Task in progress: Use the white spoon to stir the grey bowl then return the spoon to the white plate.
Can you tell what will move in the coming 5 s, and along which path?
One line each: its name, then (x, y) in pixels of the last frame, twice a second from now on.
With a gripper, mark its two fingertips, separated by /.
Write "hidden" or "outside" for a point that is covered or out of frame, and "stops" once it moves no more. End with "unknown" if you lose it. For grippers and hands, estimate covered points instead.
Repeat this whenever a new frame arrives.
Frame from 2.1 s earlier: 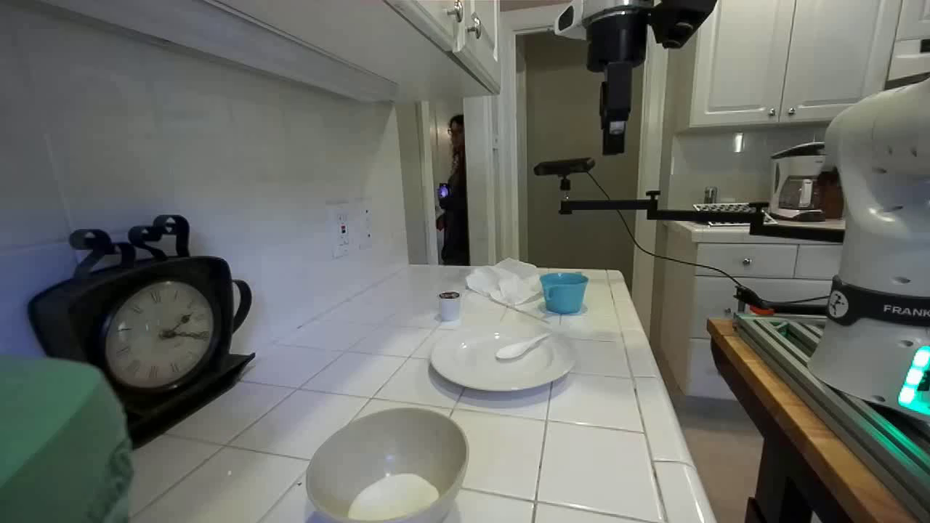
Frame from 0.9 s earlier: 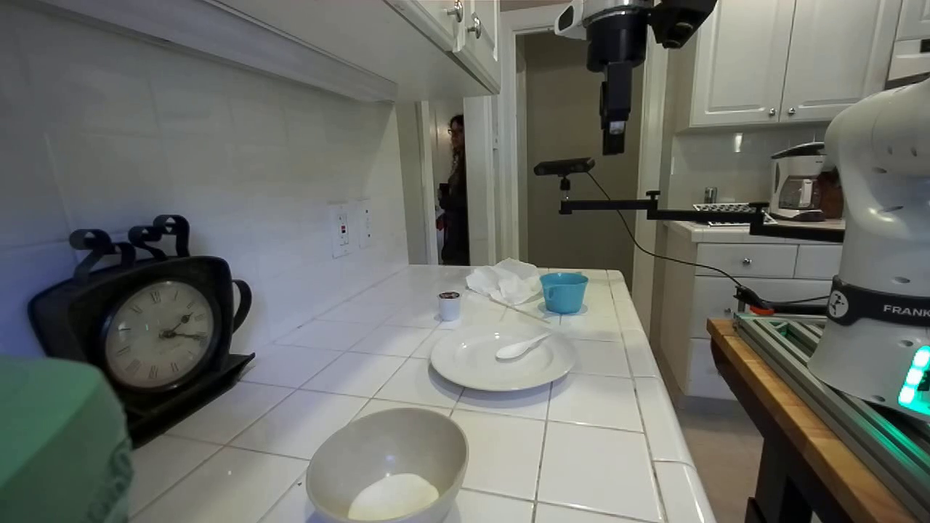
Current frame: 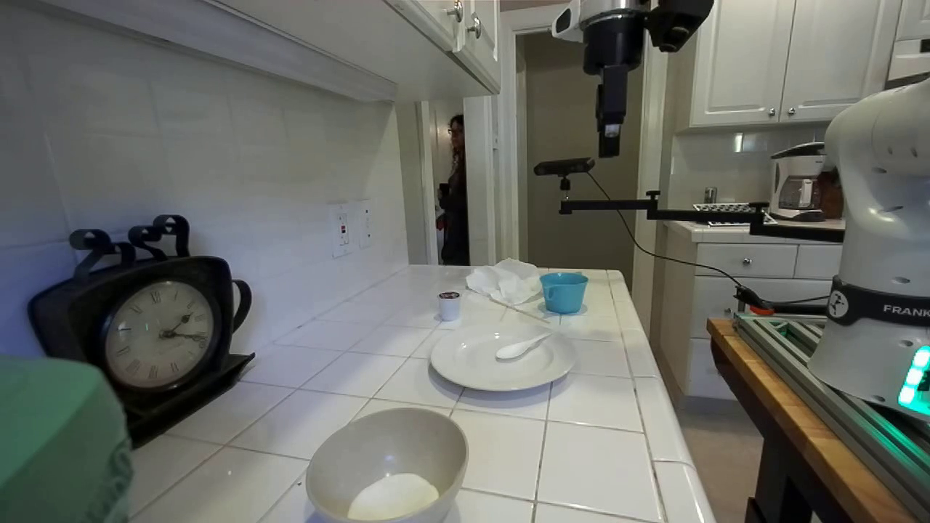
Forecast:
gripper: (604, 157)/(609, 157) (574, 212)/(584, 218) (565, 250)/(590, 262) (562, 263)/(589, 276) (555, 269)/(583, 284) (542, 286)/(576, 299) (531, 305)/(571, 319) (525, 319)/(565, 333) (525, 327)/(554, 337) (527, 334)/(550, 342) (531, 338)/(541, 342)

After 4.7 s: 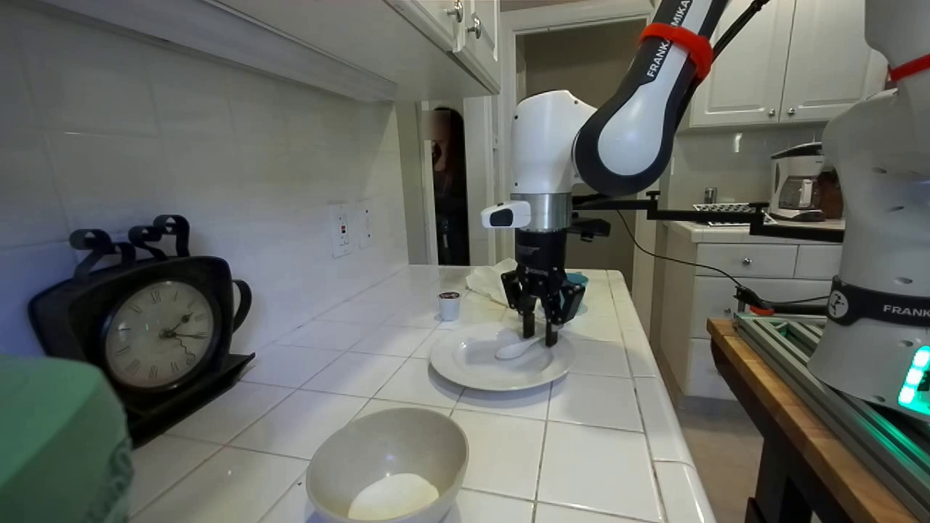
white plastic spoon: (519, 347) (520, 349) (509, 322) (496, 293) (499, 271) (500, 266) (493, 262) (484, 258) (466, 265) (446, 279) (424, 319)
gripper: (528, 336)/(549, 343) (532, 338)/(537, 340) (522, 330)/(527, 332) (507, 291)/(512, 293) (506, 258)/(513, 260) (507, 255)/(513, 257) (503, 251)/(510, 253) (484, 243)/(491, 245) (463, 250)/(471, 251) (441, 259)/(450, 260) (413, 287)/(422, 288)

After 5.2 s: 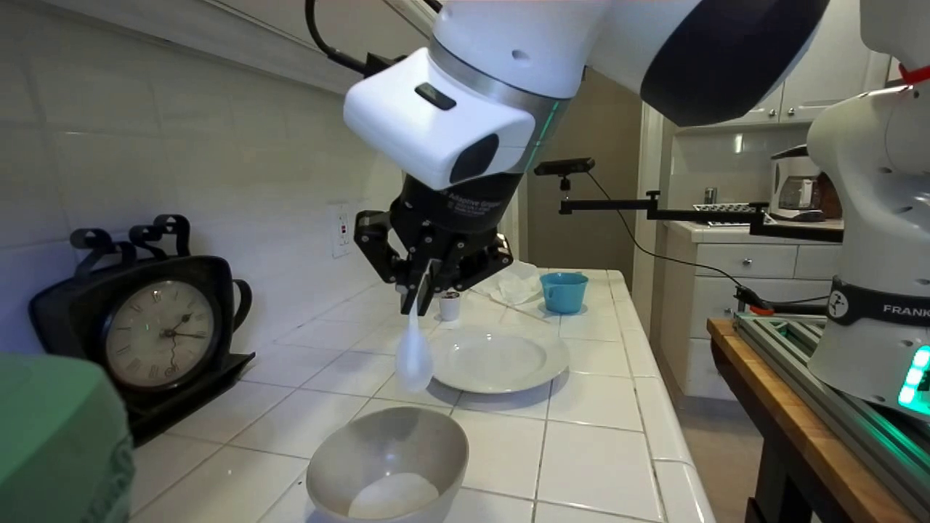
white plastic spoon: (416, 336) (397, 371) (395, 413) (386, 418) (386, 428) (389, 439) (383, 440) (375, 426) (378, 432) (383, 444) (363, 434)
gripper: (404, 304)/(413, 305) (381, 335)/(391, 335) (376, 371)/(386, 369) (368, 384)/(378, 382) (361, 390)/(371, 388) (369, 405)/(379, 402) (365, 411)/(375, 408) (354, 394)/(363, 391) (368, 408)/(377, 405) (367, 417)/(377, 414) (346, 402)/(355, 400)

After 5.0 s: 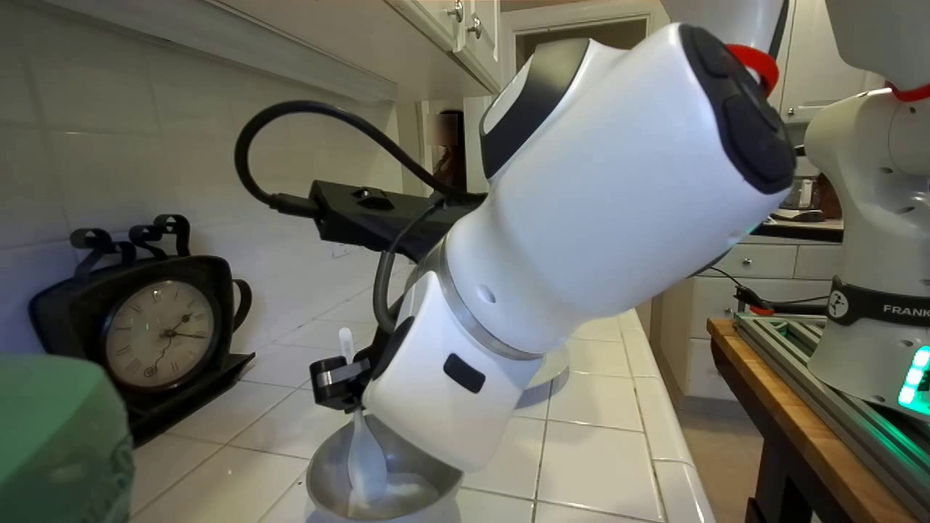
white plastic spoon: (363, 434) (384, 433) (382, 440) (382, 440) (382, 440) (381, 440) (369, 437) (369, 437) (380, 443) (373, 443) (361, 439)
gripper: (346, 402)/(355, 400) (367, 403)/(377, 400) (366, 412)/(376, 409) (350, 397)/(360, 395) (361, 396)/(371, 394) (364, 406)/(374, 404) (343, 402)/(354, 400) (352, 398)/(362, 396) (369, 419)/(380, 416) (349, 410)/(360, 408) (347, 405)/(357, 403)

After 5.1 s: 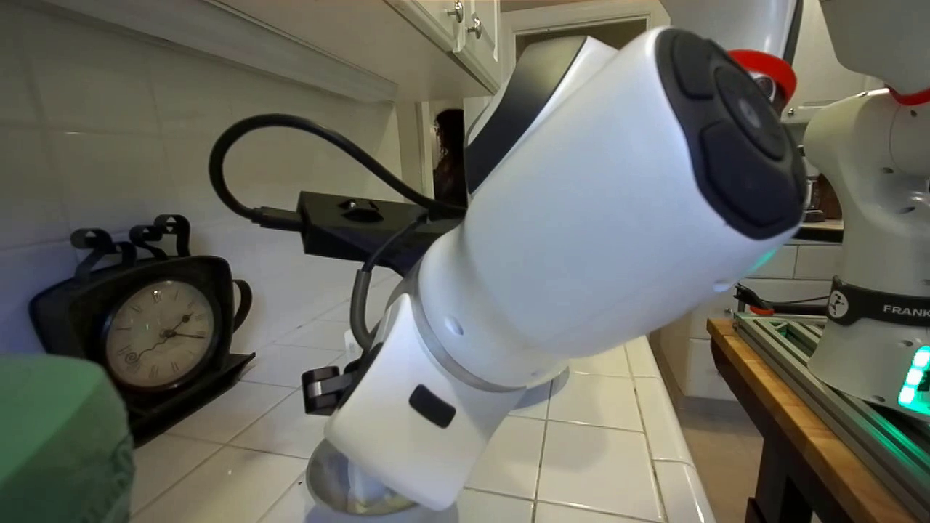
white plastic spoon: (362, 439) (375, 442) (373, 443) (368, 423) (363, 403) (364, 377) (378, 341) (439, 307) (483, 283) (506, 286) (511, 310)
gripper: (348, 404)/(358, 402) (360, 409)/(370, 407) (358, 414)/(369, 411) (347, 386)/(358, 385) (338, 347)/(349, 346) (348, 349)/(358, 348) (371, 301)/(381, 303) (431, 278)/(439, 280) (483, 270)/(490, 273) (505, 279)/(511, 282) (510, 301)/(516, 303)

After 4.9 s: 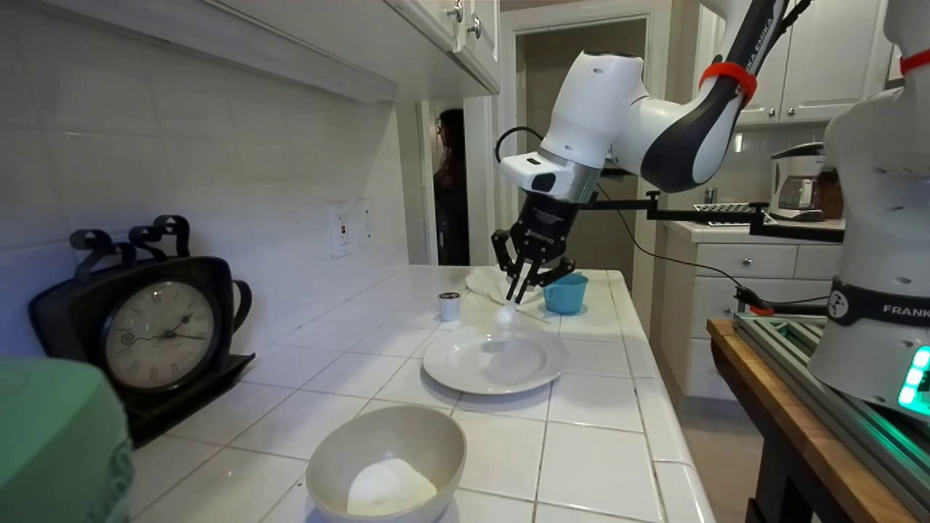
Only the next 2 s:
white plastic spoon: (510, 307) (518, 329) (520, 344) (515, 353) (513, 354)
gripper: (509, 297)/(515, 300) (517, 323)/(523, 325) (520, 340)/(526, 342) (507, 334)/(535, 344) (491, 295)/(546, 316)

